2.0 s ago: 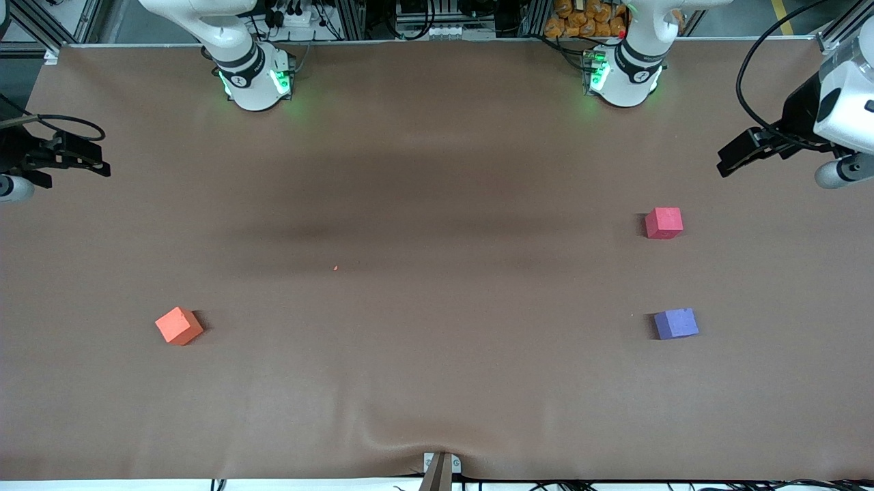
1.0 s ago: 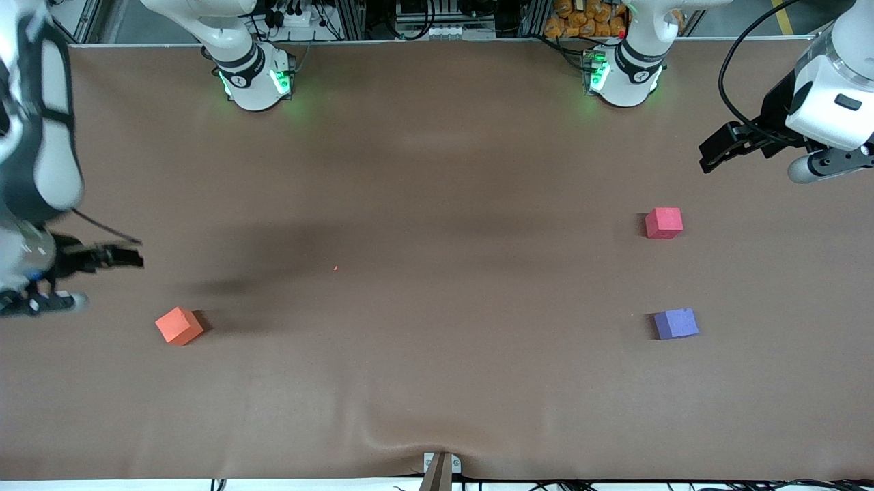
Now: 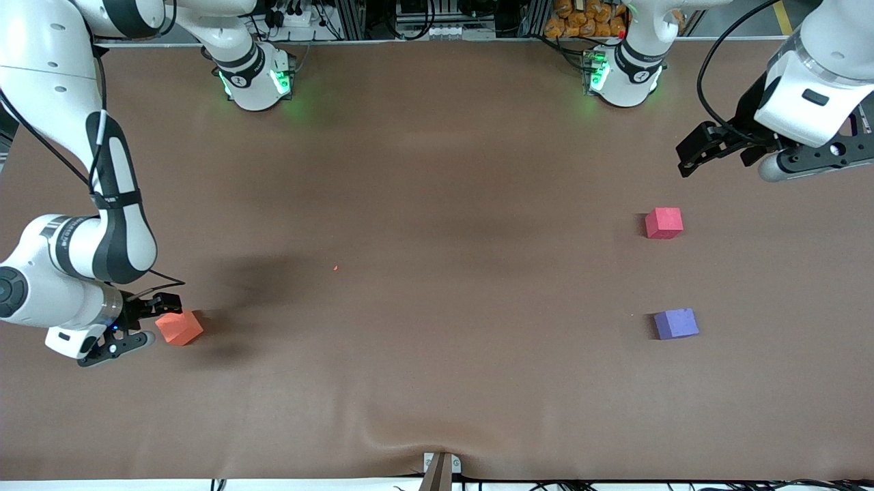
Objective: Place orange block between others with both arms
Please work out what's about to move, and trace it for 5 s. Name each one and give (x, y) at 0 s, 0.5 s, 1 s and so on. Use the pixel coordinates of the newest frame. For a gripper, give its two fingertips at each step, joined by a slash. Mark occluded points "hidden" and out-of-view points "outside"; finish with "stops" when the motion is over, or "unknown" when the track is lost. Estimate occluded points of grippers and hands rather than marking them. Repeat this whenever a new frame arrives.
orange block: (179, 326) (180, 326) (181, 327) (183, 331) (209, 329) (304, 327) (382, 330) (393, 329) stops
robot's left gripper: (684, 172)/(741, 162) (684, 173)/(740, 163) (682, 180)/(737, 169) (670, 177)/(726, 167) (656, 166)/(714, 157) (662, 167)/(720, 157) (663, 167)/(721, 157) (660, 167)/(718, 157) (654, 168)/(712, 159) (647, 171)/(704, 164) (631, 212)/(684, 205)
robot's right gripper: (139, 320)/(178, 305) (154, 333)/(190, 315) (156, 335)/(192, 317) (169, 332)/(190, 321) (192, 336)/(213, 328) (273, 315)/(301, 312) (337, 293)/(363, 291) (294, 304)/(332, 302) (173, 311)/(216, 310) (107, 302)/(154, 306) (80, 281)/(128, 286)

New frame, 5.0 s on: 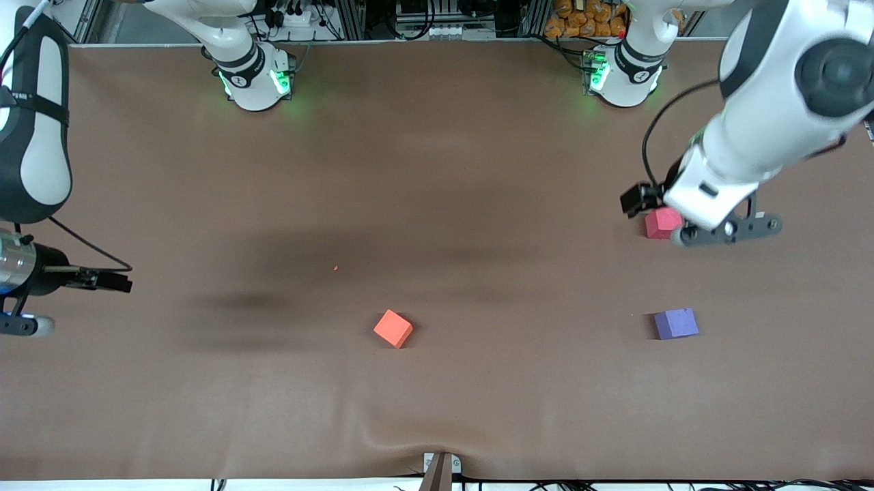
orange block: (393, 329) (393, 329) (393, 329) (393, 329) (393, 329) (393, 329) (393, 329) (393, 329) (395, 331) (410, 334) (473, 338)
robot's left gripper: (631, 212)/(684, 205) (571, 272)/(617, 265) (478, 294)/(514, 276) (430, 318)/(455, 294) (399, 322)/(423, 304) (398, 326)/(422, 310) (391, 320)/(415, 306) (390, 318)/(409, 308) (393, 318)/(396, 317) (401, 317)/(401, 317) (477, 326)/(477, 326)
robot's right gripper: (80, 281)/(128, 286) (68, 242)/(117, 247) (64, 216)/(114, 220) (64, 194)/(114, 199) (4, 185)/(62, 193) outside/(50, 196) (6, 199)/(67, 204) (10, 211)/(71, 215) (30, 202)/(88, 204) (26, 186)/(84, 188) (25, 185)/(84, 188)

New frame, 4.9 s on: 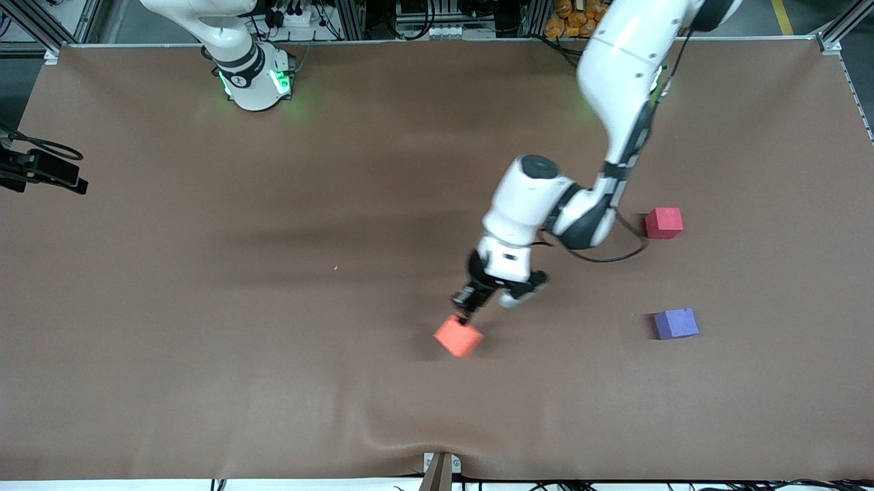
orange block: (459, 336) (548, 350) (565, 344) (582, 337) (604, 319) (627, 299) (641, 288) (652, 280) (663, 271) stops
robot's left gripper: (459, 322)/(460, 322) (552, 337)/(552, 337) (577, 334)/(577, 334) (585, 325)/(585, 325) (612, 318)/(612, 318) (637, 292)/(638, 292) (662, 288)/(663, 288) (681, 270)/(681, 270) (681, 266)/(681, 266) stops

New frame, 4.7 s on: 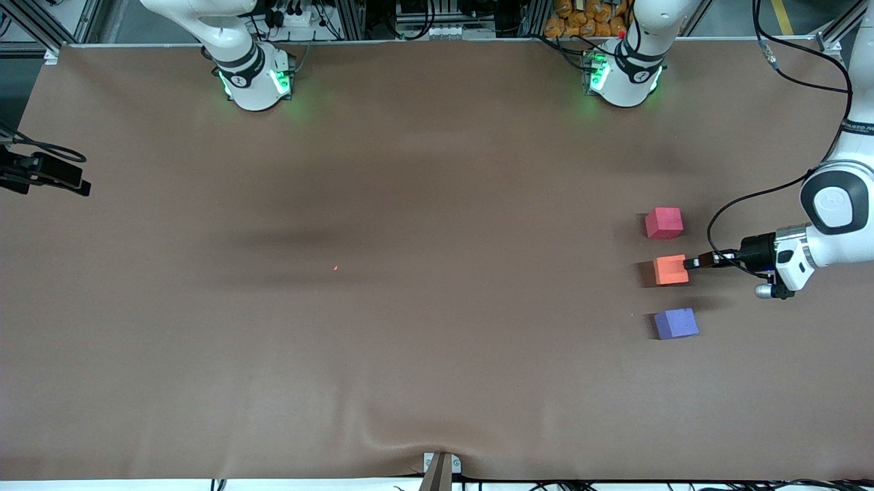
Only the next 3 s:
robot's left gripper: (686, 265)/(687, 265) (683, 264)/(684, 264) (689, 262)/(704, 264) (727, 254)/(763, 264) (718, 250)/(765, 257) (770, 174)/(830, 178) (770, 143)/(832, 146)

